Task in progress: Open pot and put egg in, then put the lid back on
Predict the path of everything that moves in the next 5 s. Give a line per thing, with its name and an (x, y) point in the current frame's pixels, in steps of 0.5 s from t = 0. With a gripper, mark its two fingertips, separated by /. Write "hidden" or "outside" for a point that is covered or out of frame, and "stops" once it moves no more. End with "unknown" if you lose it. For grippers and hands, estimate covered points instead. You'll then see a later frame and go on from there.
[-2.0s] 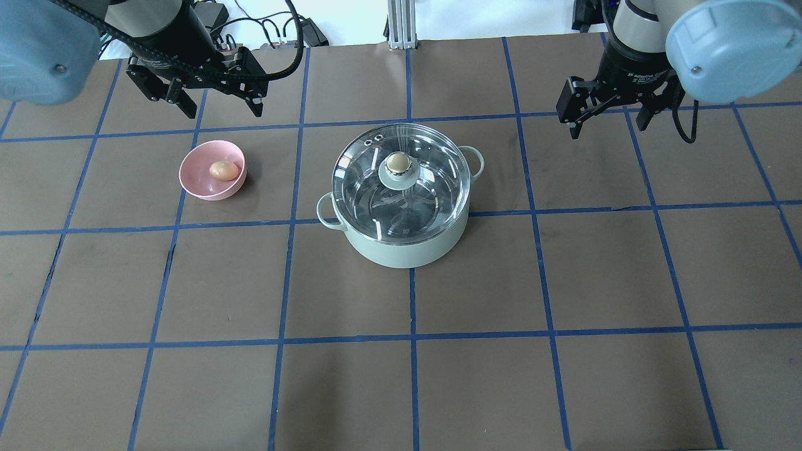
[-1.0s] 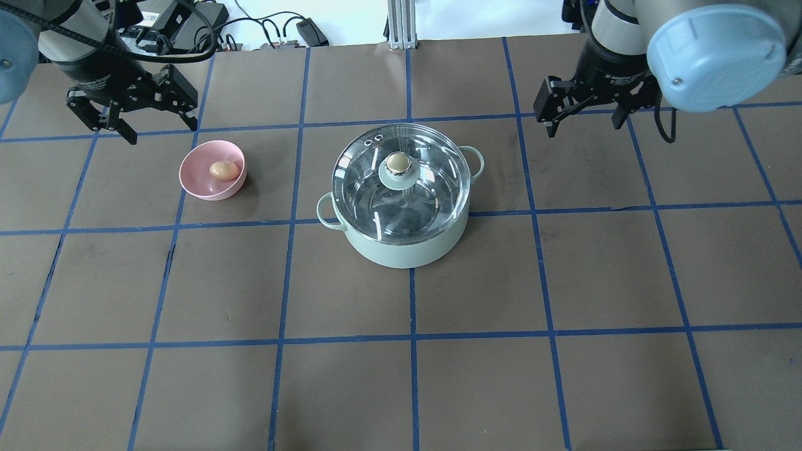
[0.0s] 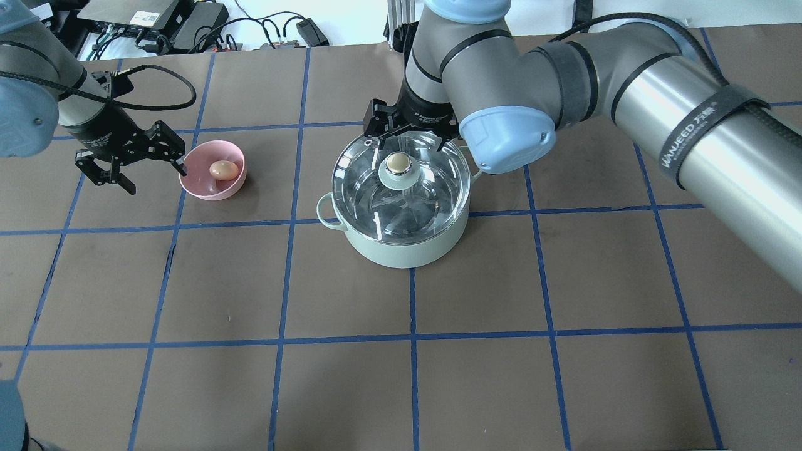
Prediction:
glass pot lid: (401, 183) (401, 183) (401, 183) (399, 183) (407, 179) (465, 163) (555, 149) (619, 144) (667, 142) stops
brown egg: (224, 170) (224, 170) (224, 170) (224, 170) (224, 170) (221, 173) (216, 178) (211, 162) (206, 135) (266, 144) (332, 155)
robot's left gripper: (137, 191)/(184, 173) (159, 180)/(202, 166) (190, 186)/(232, 175) (189, 185)/(231, 176) (190, 184)/(232, 174) (195, 189)/(235, 179) (204, 190)/(232, 183) (200, 182)/(227, 175) (193, 148)/(224, 141) (286, 136)/(319, 127) (356, 162)/(388, 154)
robot's right gripper: (384, 146)/(437, 148) (365, 164)/(416, 164) (376, 167)/(421, 164) (385, 169)/(412, 167) (388, 162)/(416, 161) (440, 139)/(471, 139) (540, 123)/(572, 121) (624, 119)/(656, 114) (655, 118)/(687, 113) stops

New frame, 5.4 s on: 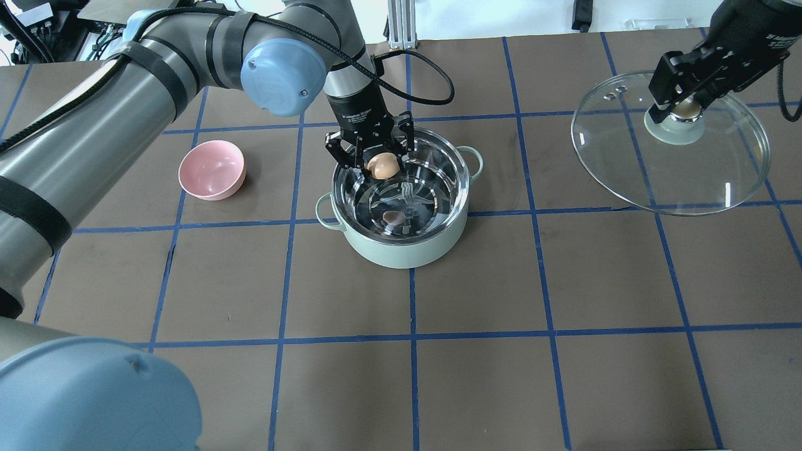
glass pot lid: (670, 143) (661, 143) (651, 144) (618, 146) (533, 154) (449, 162) (428, 169) (417, 176) (408, 182) (405, 182) (402, 180)
brown egg: (382, 164) (393, 170) (404, 175) (413, 179) (419, 176) (425, 174) stops
robot's left gripper: (371, 180)/(401, 172) (377, 189)/(408, 179) (369, 184)/(412, 171) (299, 146)/(348, 128) (234, 115)/(290, 101) (218, 115)/(278, 103) stops
robot's right gripper: (655, 119)/(688, 114) (654, 118)/(687, 113) (651, 119)/(683, 113) (603, 121)/(635, 116) (497, 127)/(527, 122) (427, 143)/(456, 136) (399, 151)/(426, 142) (391, 162)/(417, 153) (392, 171)/(418, 162) (389, 170)/(414, 162) (385, 168)/(410, 160)

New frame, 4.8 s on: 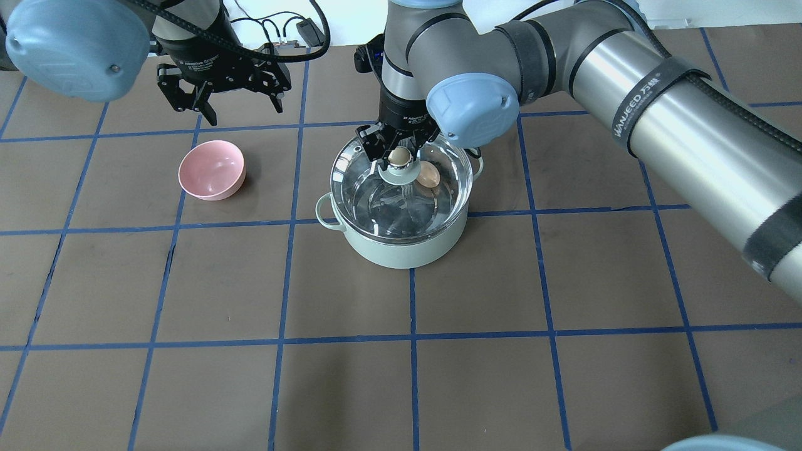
robot's right gripper: (385, 168)/(411, 160) (385, 168)/(410, 161) (385, 168)/(410, 160) (383, 165)/(408, 157) (383, 163)/(408, 155) (372, 161)/(420, 147) (385, 155)/(434, 141) (443, 138)/(492, 123) (521, 115)/(576, 103) (597, 105)/(660, 96) (605, 109)/(669, 100)

